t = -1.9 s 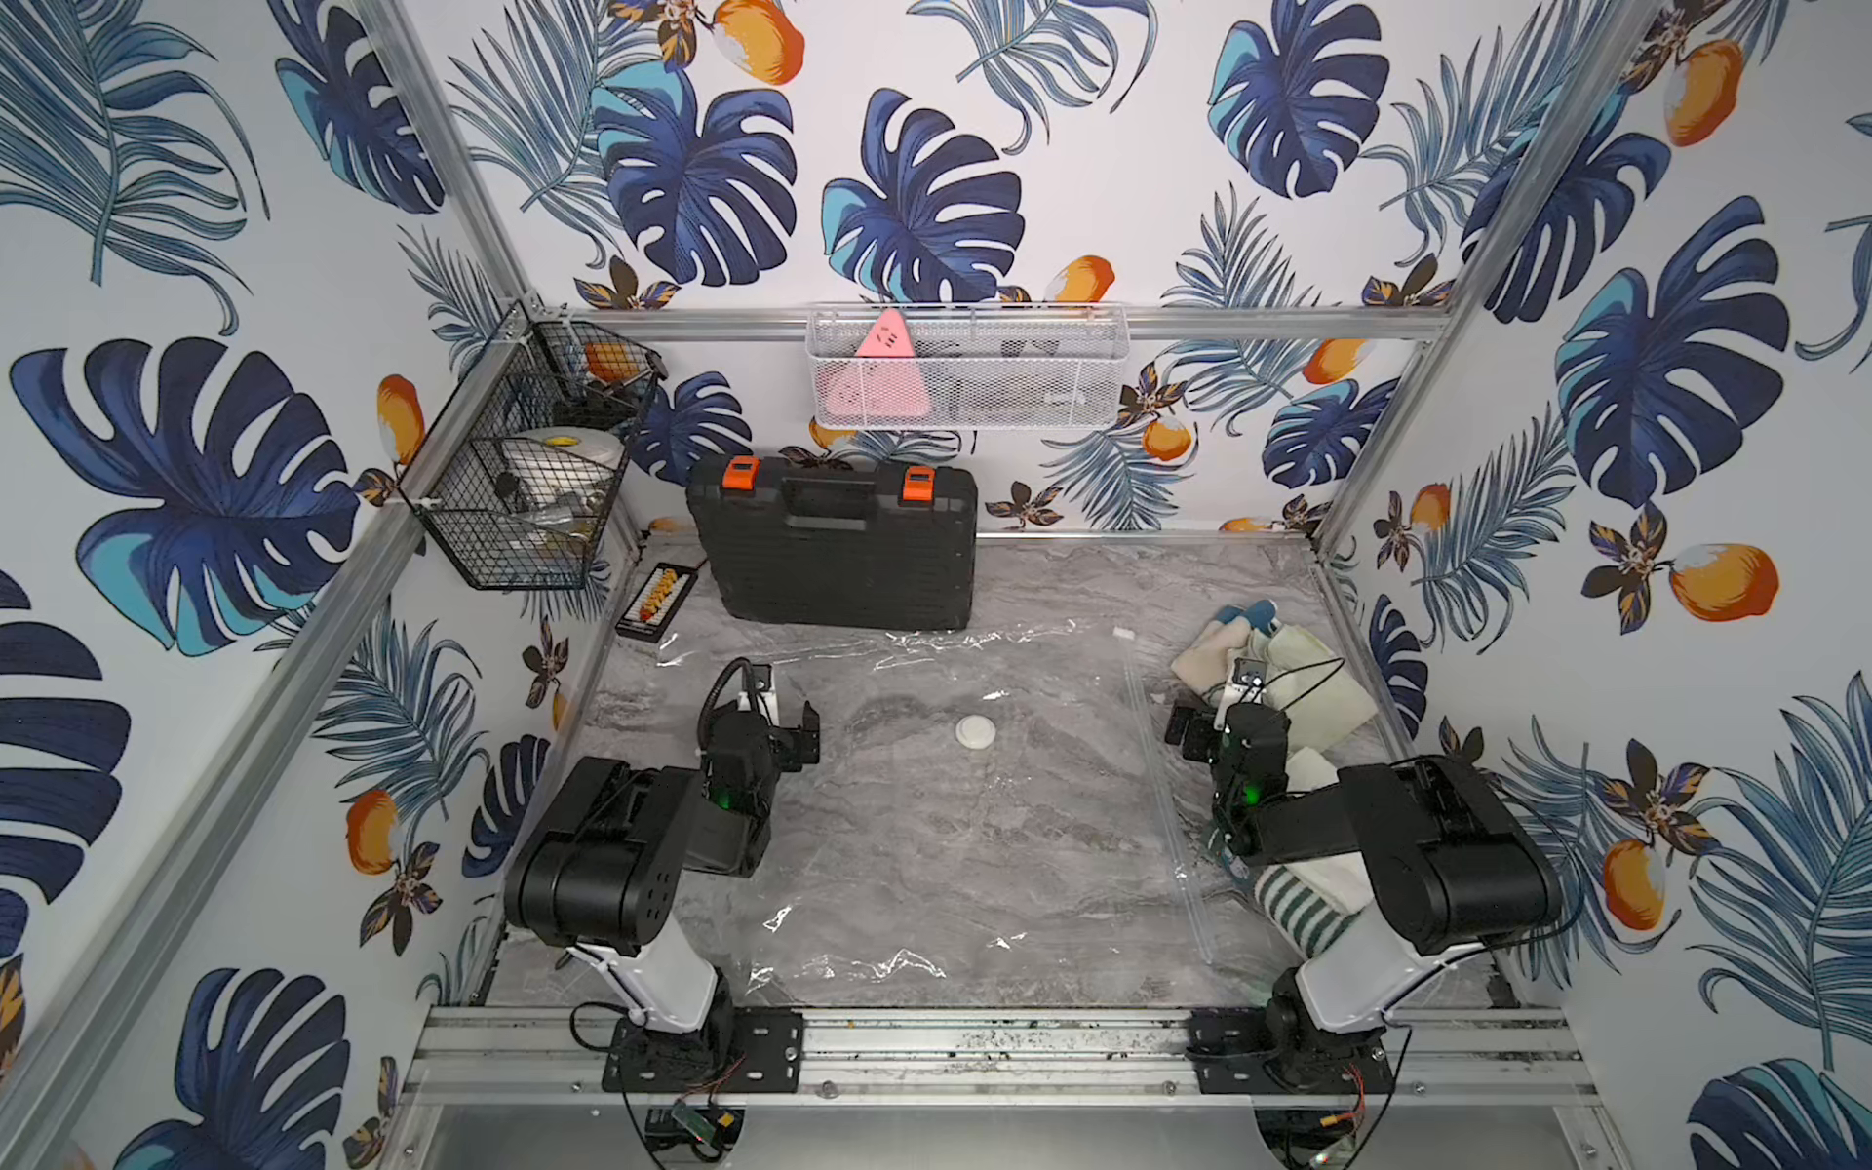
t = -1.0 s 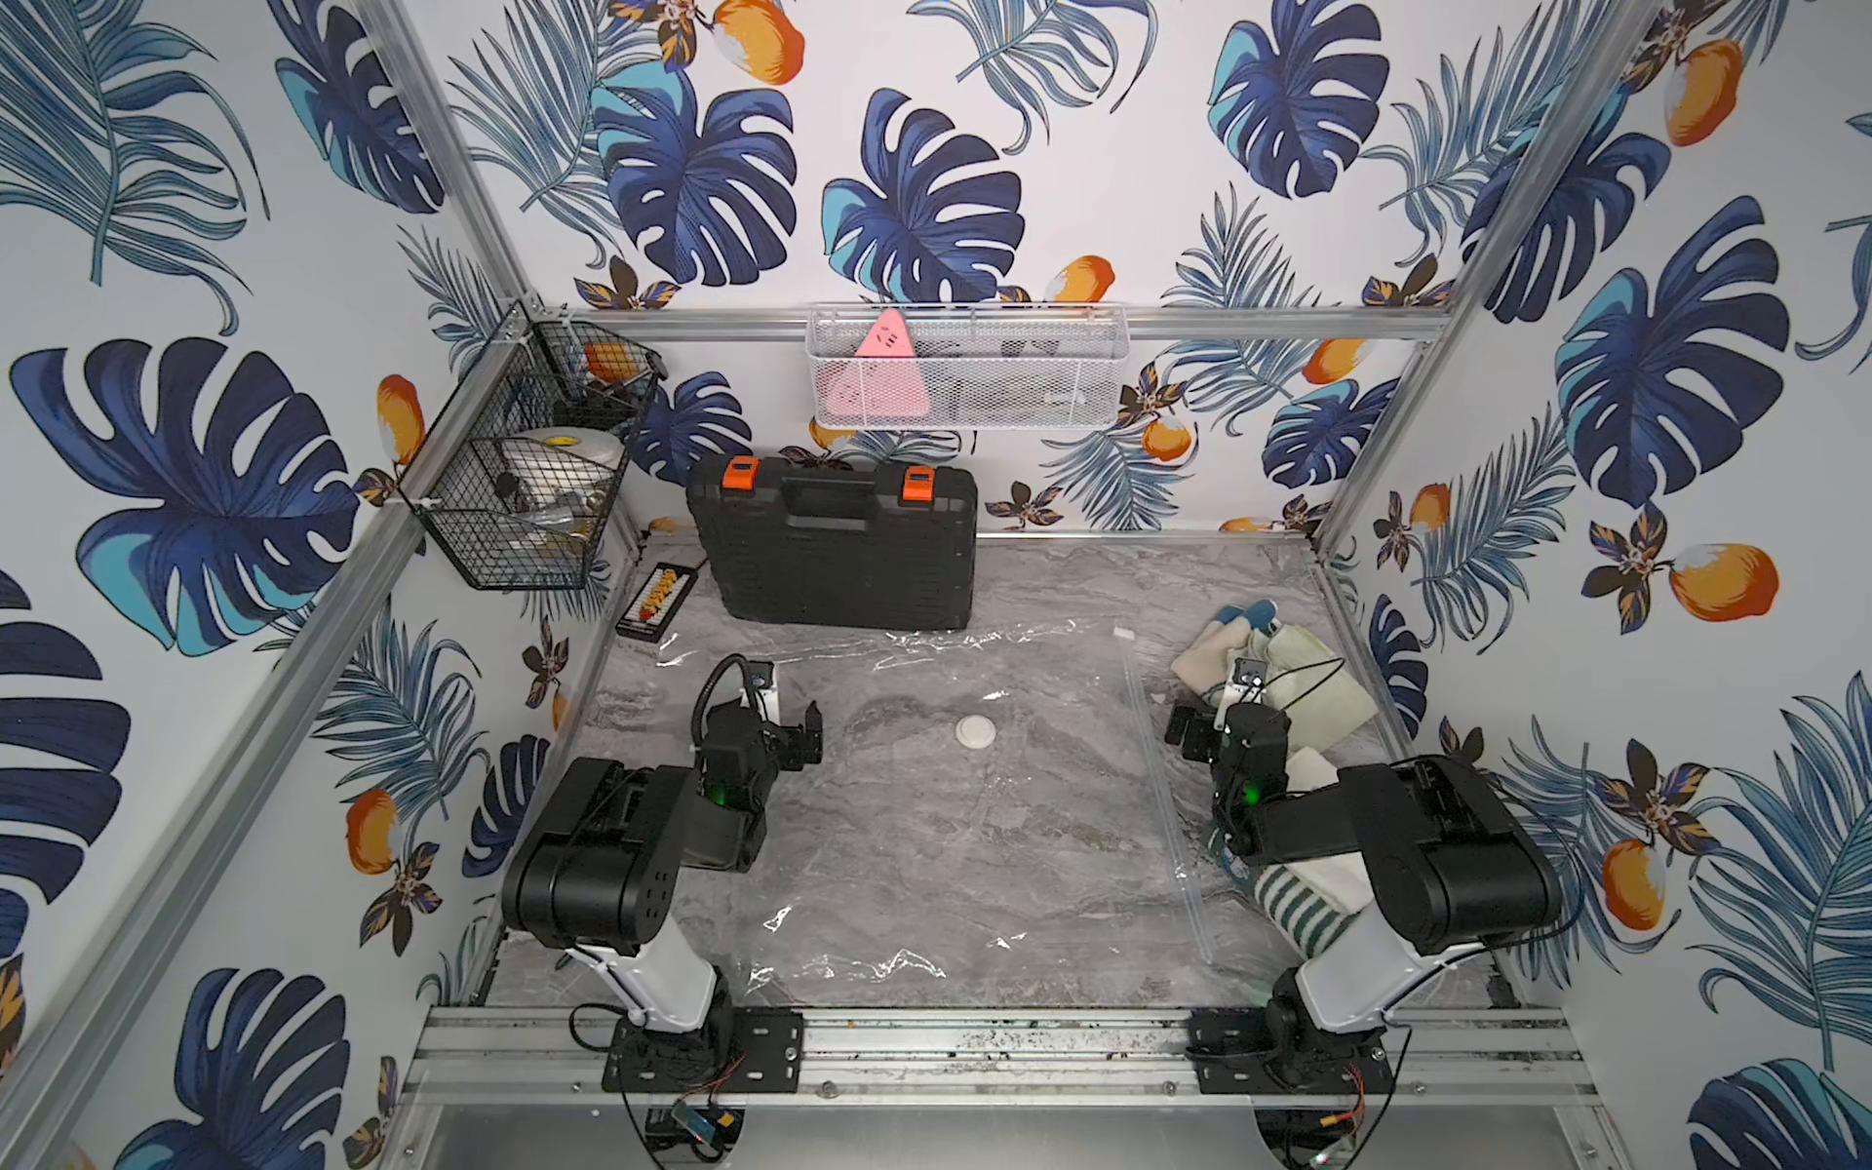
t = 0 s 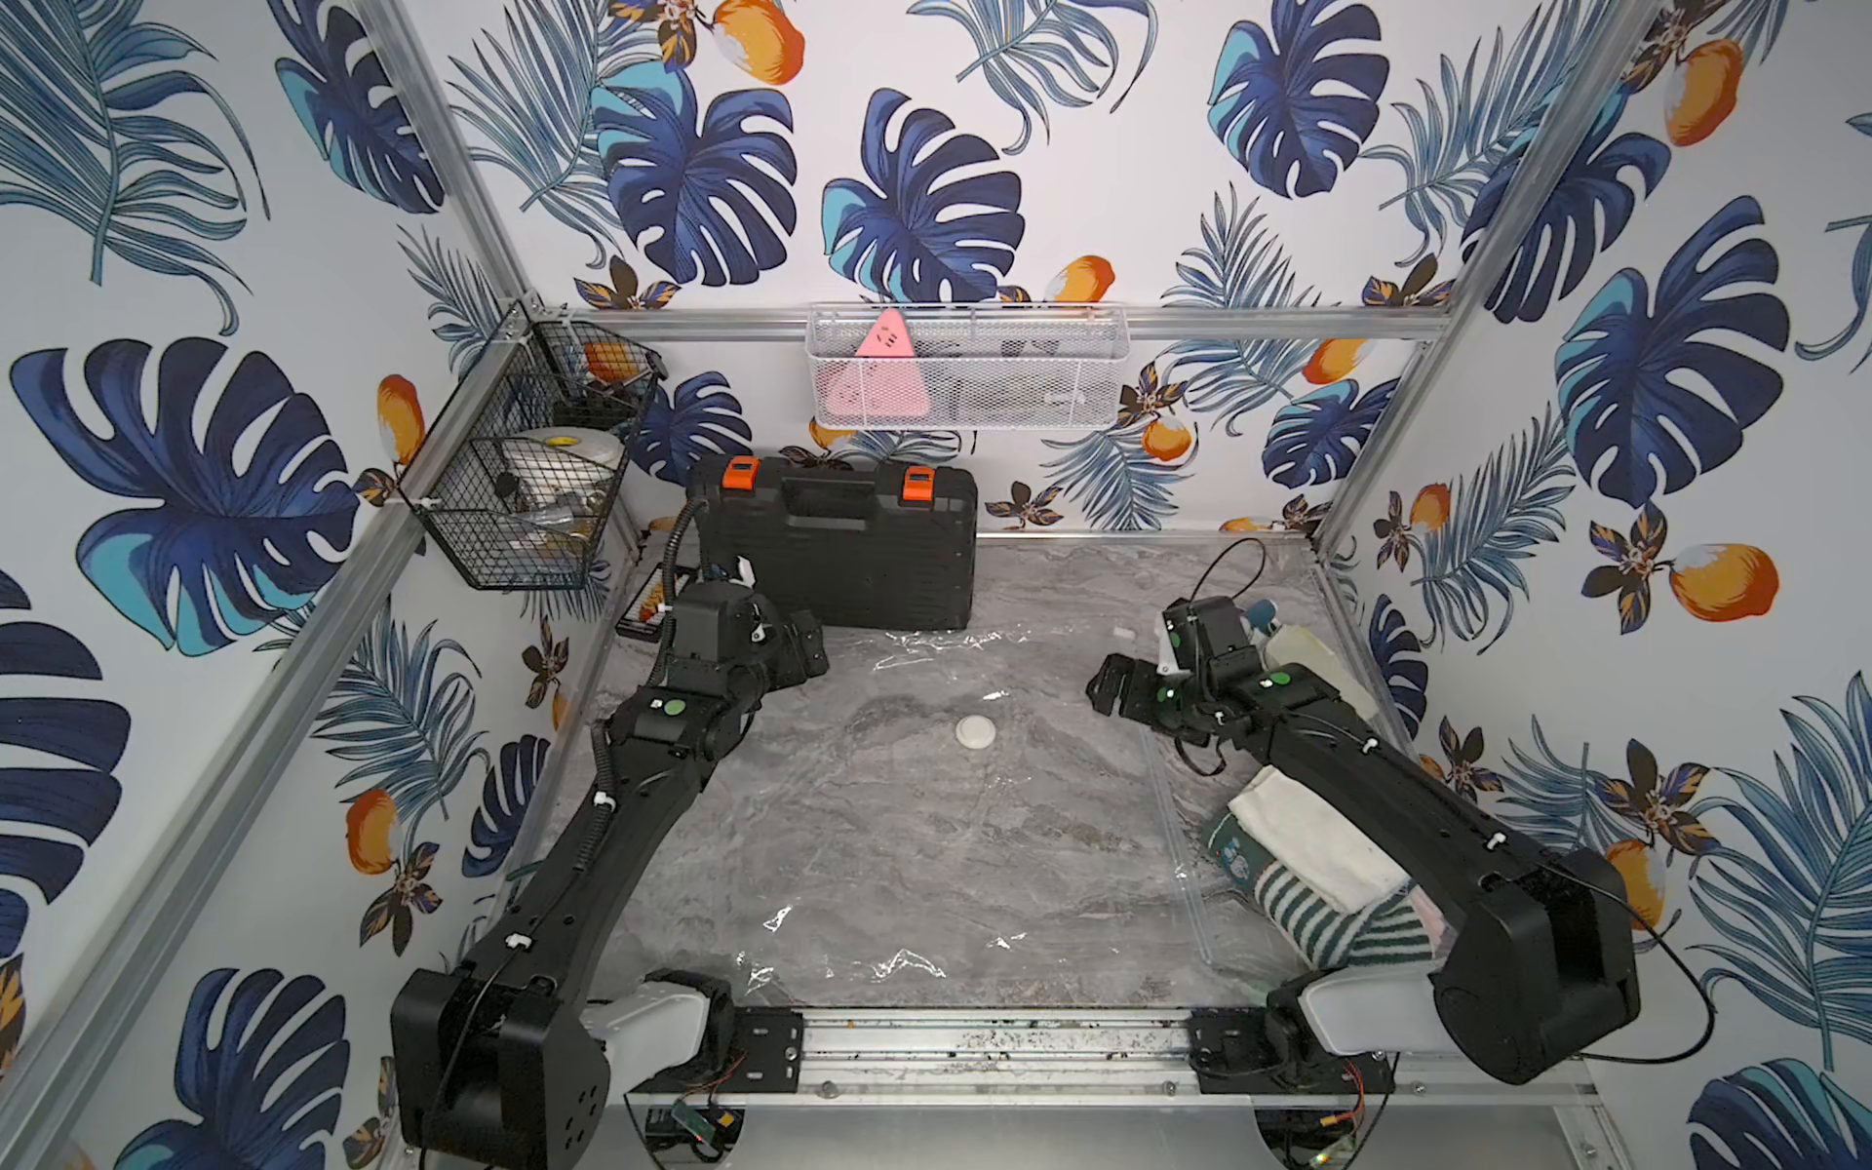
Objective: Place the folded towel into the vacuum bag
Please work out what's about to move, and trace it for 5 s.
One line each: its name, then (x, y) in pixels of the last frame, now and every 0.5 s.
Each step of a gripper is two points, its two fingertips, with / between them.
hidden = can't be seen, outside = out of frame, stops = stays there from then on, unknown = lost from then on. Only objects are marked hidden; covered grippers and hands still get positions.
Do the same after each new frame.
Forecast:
clear plastic vacuum bag: (924, 796) (918, 796) (912, 796) (907, 796) (907, 796) (907, 796) (907, 800) (913, 801) (924, 801) (971, 801) (1033, 787)
robot's left gripper: (752, 643)/(819, 625) (910, 760)/(974, 764) (919, 798)/(982, 796) (901, 806)/(961, 793) (894, 812)/(952, 798) (919, 774)/(970, 758) (899, 784)/(952, 768) (876, 796)/(926, 778) (920, 796)/(966, 780) (989, 789)/(1036, 779) (1045, 765)/(1092, 766)
robot's right gripper: (1091, 684)/(1156, 706) (1171, 767)/(1206, 781) (1147, 781)/(1165, 791) (1123, 841)/(1124, 841) (1094, 825)/(1128, 834) (1081, 925)/(1117, 928) (1107, 756)/(1163, 784) (1087, 754)/(1128, 774) (1063, 753)/(1065, 754) (1094, 757)/(1095, 758) (1123, 771)/(1124, 772)

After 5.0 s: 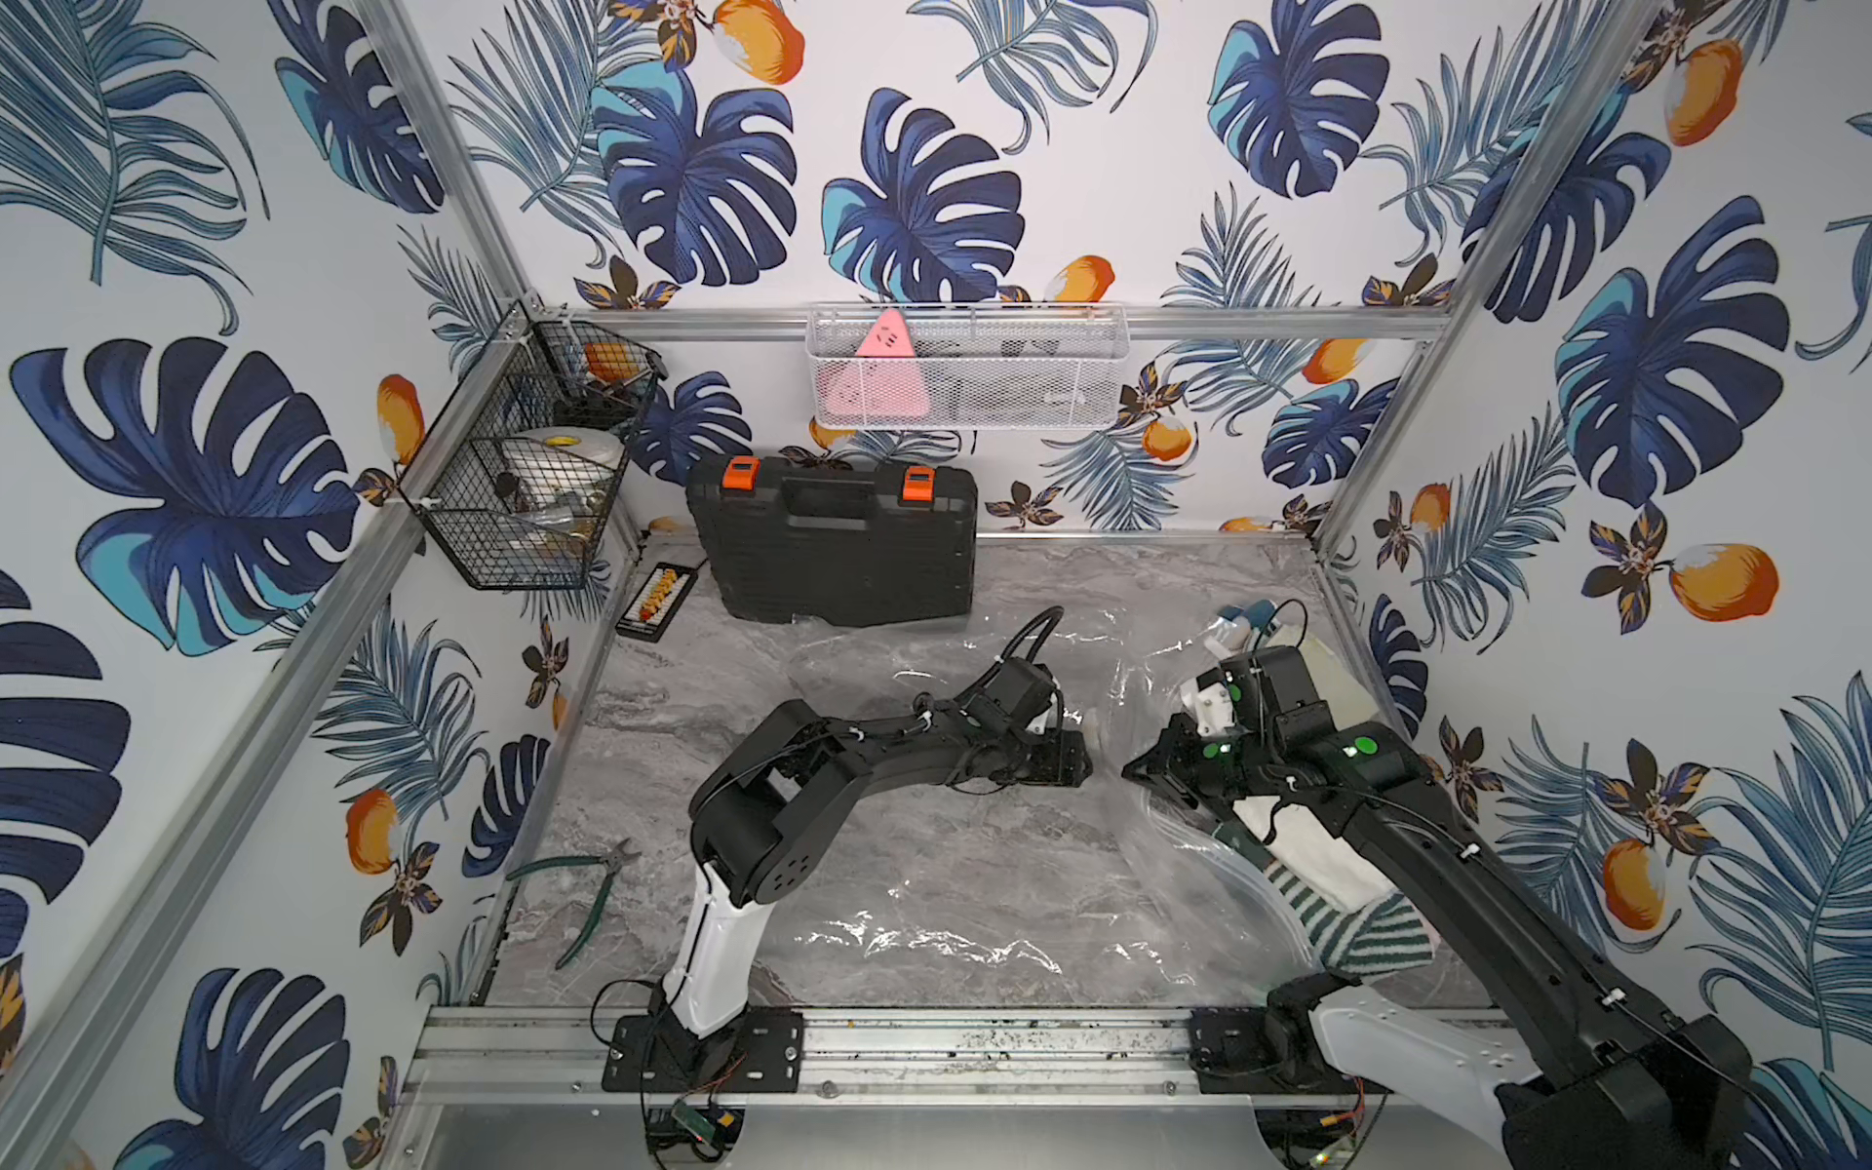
clear plastic vacuum bag: (1033, 787) (1063, 784) (1140, 744) (1133, 753) (1120, 766) (1045, 808) (1044, 858) (1092, 869) (1103, 869) (1094, 869) (1056, 872)
robot's left gripper: (1045, 765)/(1092, 766) (900, 815)/(962, 809) (887, 828)/(950, 813) (931, 811)/(985, 796) (934, 713)/(983, 695) (904, 662)/(950, 642) (876, 672)/(926, 657) (855, 699)/(914, 683) (808, 799)/(872, 775) (867, 720)/(892, 710) (887, 674)/(902, 669)
robot's right gripper: (1123, 771)/(1124, 772) (1174, 758)/(1175, 760) (1273, 679)/(1274, 681) (1255, 706)/(1257, 708) (1199, 754)/(1200, 756) (1127, 797)/(1128, 799) (1056, 857)/(1091, 872) (1106, 809)/(1121, 818) (1122, 794)/(1131, 800) (1116, 808)/(1123, 814) (1072, 820)/(1077, 823)

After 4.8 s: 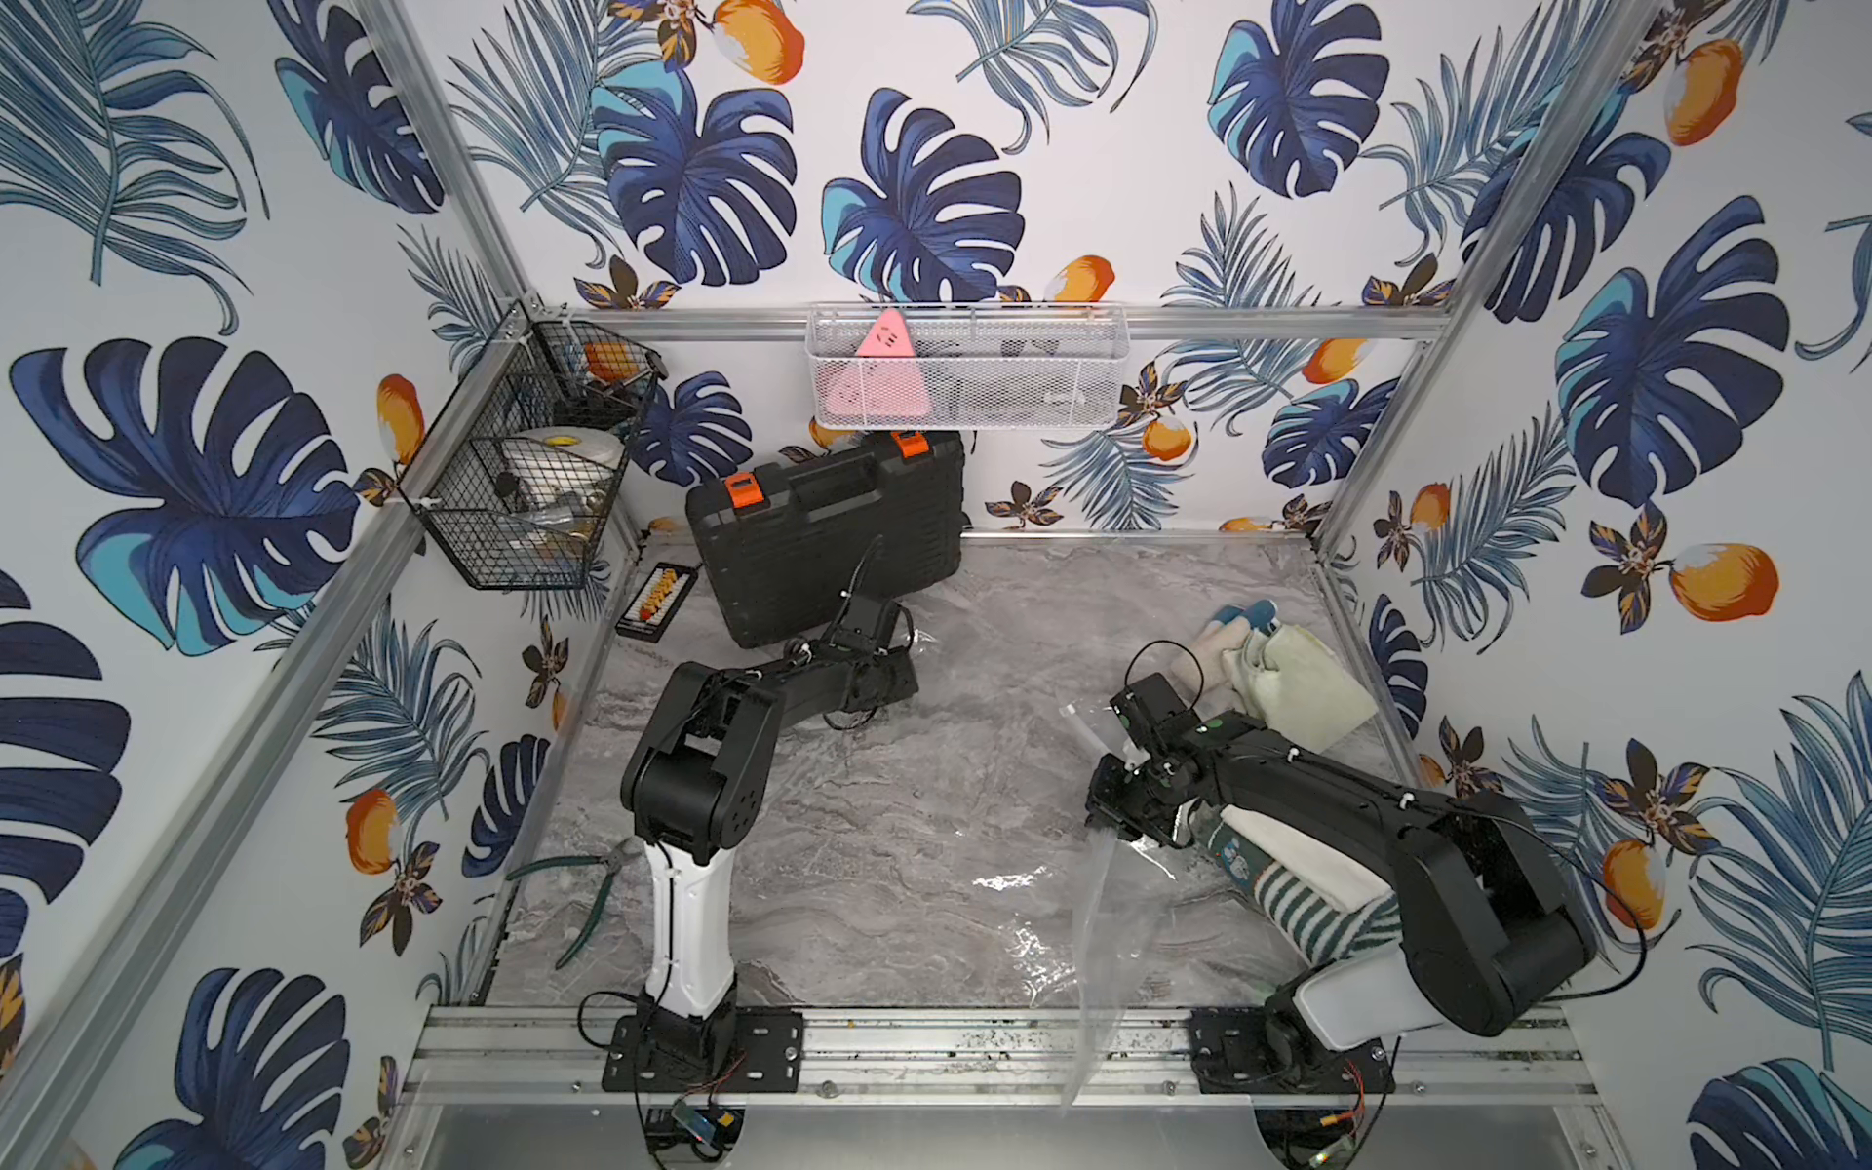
clear plastic vacuum bag: (1073, 875) (1020, 867) (976, 863) (1020, 886) (1059, 892) (1065, 882) (1063, 873) (1058, 869) (1047, 868) (1021, 869) (1010, 875)
robot's left gripper: (888, 688)/(904, 682) (868, 650)/(882, 647) (845, 647)/(859, 644) (843, 663)/(854, 660) (907, 656)/(940, 664) (953, 602)/(981, 621) (942, 582)/(968, 602) (914, 569)/(942, 588) (882, 563)/(912, 580) (891, 604)/(931, 614) (864, 754)/(906, 753)
robot's right gripper: (1088, 824)/(1093, 827) (1017, 827)/(1022, 830) (963, 808)/(966, 810) (1007, 812)/(1051, 834) (1030, 824)/(1061, 840) (1030, 811)/(1052, 823) (1027, 812)/(1045, 823) (1022, 811)/(1039, 821) (1020, 810)/(1036, 819) (996, 811)/(1011, 821) (998, 823)/(1013, 834)

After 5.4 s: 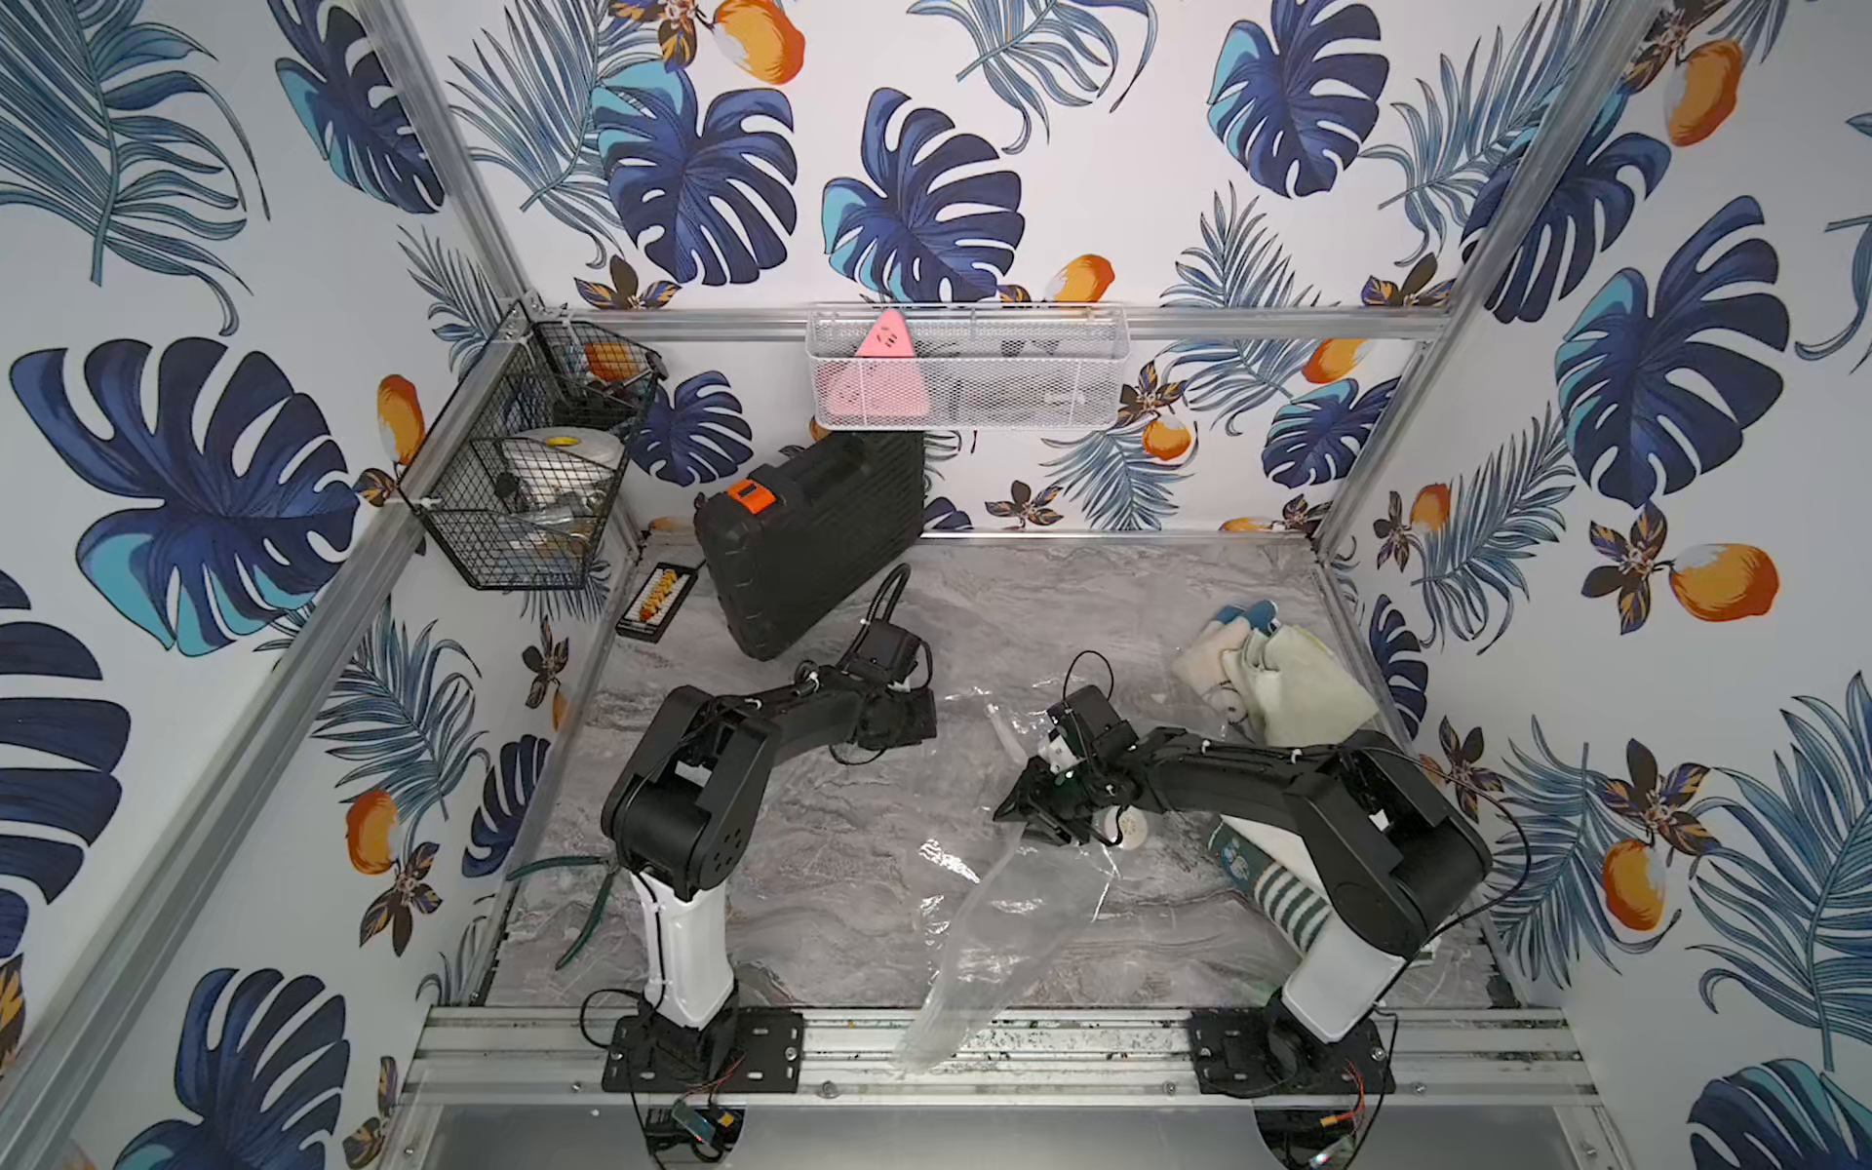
clear plastic vacuum bag: (1003, 869) (971, 790) (961, 775) (941, 777) (918, 784) (913, 788) (921, 766) (956, 760) (959, 760) (965, 758) (971, 793)
robot's left gripper: (921, 727)/(922, 727) (900, 638)/(901, 639) (902, 620)/(903, 620) (896, 627)/(898, 627) (864, 623)/(865, 622) (860, 625)/(862, 625) (861, 627)/(863, 626) (830, 660)/(885, 653) (852, 777)/(896, 773) (936, 740)/(938, 740) (1015, 831)/(1020, 840)
robot's right gripper: (996, 817)/(1014, 831) (1078, 718)/(1126, 749) (1103, 654)/(1121, 663) (1051, 660)/(1067, 670) (1106, 779)/(1124, 789) (1113, 781)/(1161, 807) (1113, 710)/(1121, 714) (1127, 675)/(1138, 681) (1123, 671)/(1133, 678) (1129, 678)/(1133, 682) (1127, 660)/(1149, 686)

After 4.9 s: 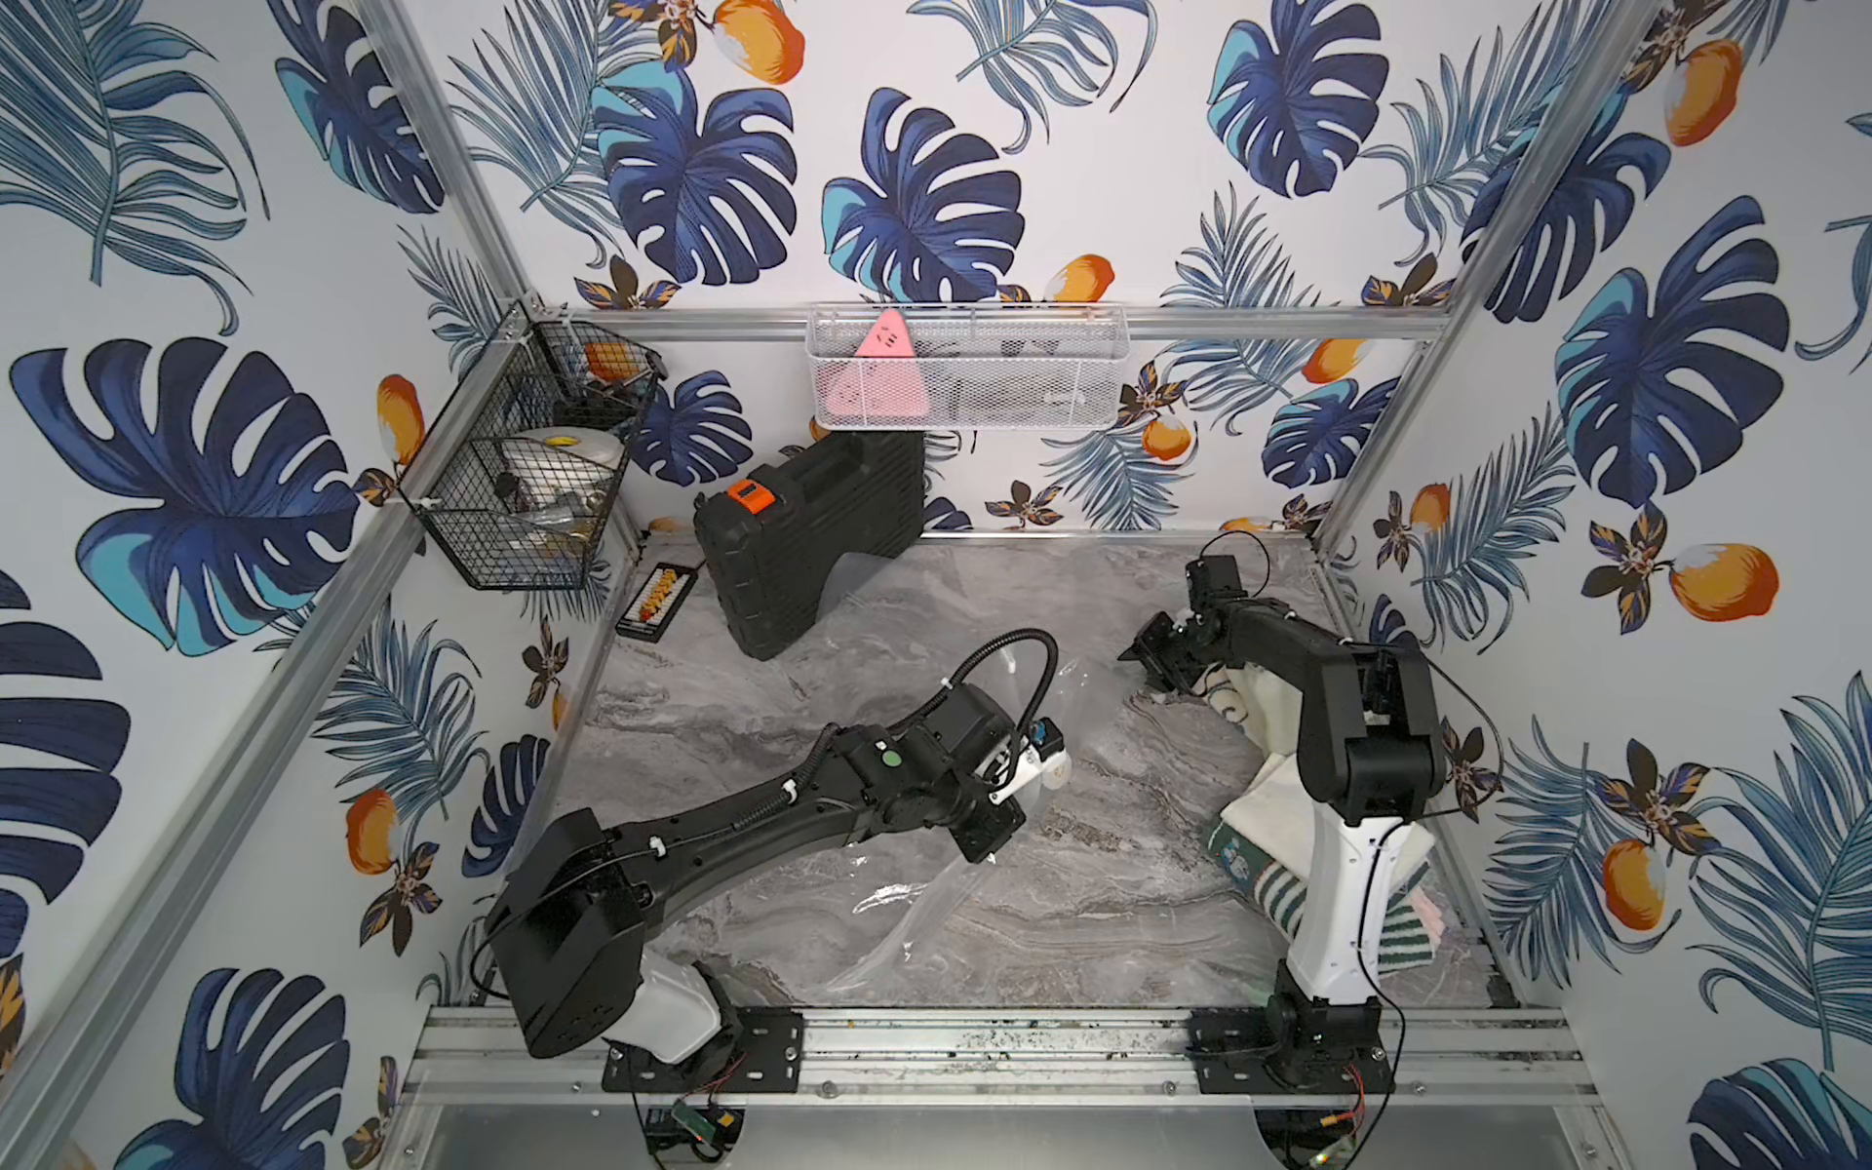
clear plastic vacuum bag: (965, 784) (994, 831) (1014, 815) (998, 794) (983, 770) stops
pale yellow folded towel: (1307, 687) (1307, 687) (1307, 687) (1307, 687) (1307, 687) (1303, 694) (1299, 699) (1291, 703) (1171, 685) (1006, 784) (1021, 778)
robot's left gripper: (1016, 816)/(1019, 821) (1037, 875)/(1049, 904) (1015, 799)/(1039, 827) (955, 784)/(987, 792) (929, 768)/(962, 772) (950, 741)/(983, 746) (955, 754)/(988, 761) (960, 760)/(993, 768) (938, 752)/(972, 756) (867, 759)/(904, 752) (954, 837)/(994, 832)
robot's right gripper: (1122, 660)/(1136, 677) (1152, 595)/(1186, 627) (1078, 690)/(1120, 706) (1070, 822)/(1094, 828) (1013, 760)/(1031, 767) (1196, 669)/(1250, 698) (1236, 683)/(1300, 710) (1251, 685)/(1264, 690) (1121, 672)/(1131, 672) (979, 844)/(1033, 823) (1045, 816)/(1099, 823)

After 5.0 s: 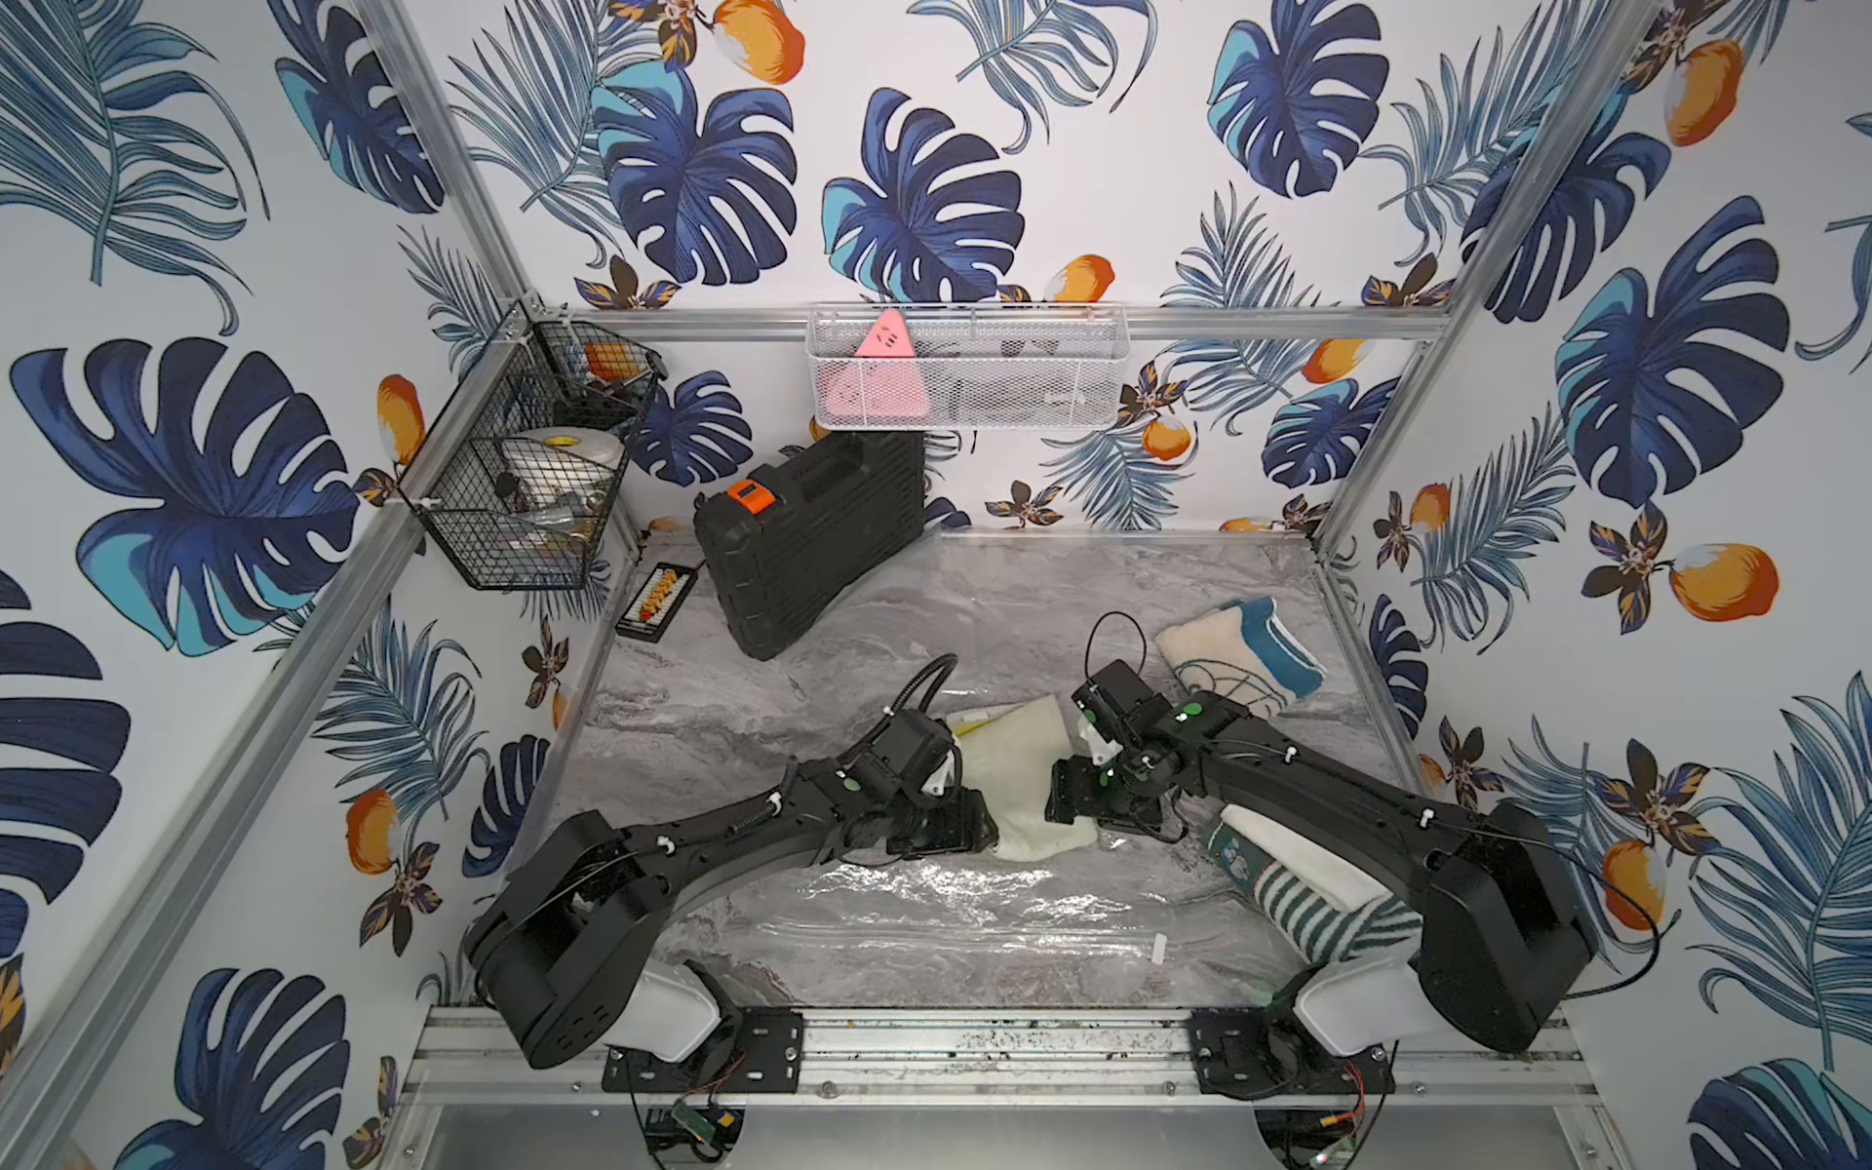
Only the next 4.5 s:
pale yellow folded towel: (1021, 778) (1033, 778) (1021, 775) (1010, 773) (1008, 779) (1049, 799) (1059, 807) (1044, 793) stops
robot's left gripper: (954, 837)/(994, 832) (1003, 819)/(1006, 819) (985, 785)/(988, 786) (922, 788)/(948, 789) (976, 759)/(1004, 761) (1035, 811)/(1059, 815) (1037, 811)/(1059, 812) (985, 820)/(1005, 819) (977, 825)/(994, 823) (923, 820)/(940, 817)
robot's right gripper: (1045, 816)/(1099, 823) (1058, 815)/(1111, 828) (1069, 792)/(1122, 812) (1045, 793)/(1092, 813) (1038, 793)/(1041, 795) (1096, 815)/(1104, 816) (1074, 823)/(1082, 823) (1062, 797)/(1070, 797) (1007, 803)/(1046, 807) (992, 821)/(1049, 809)

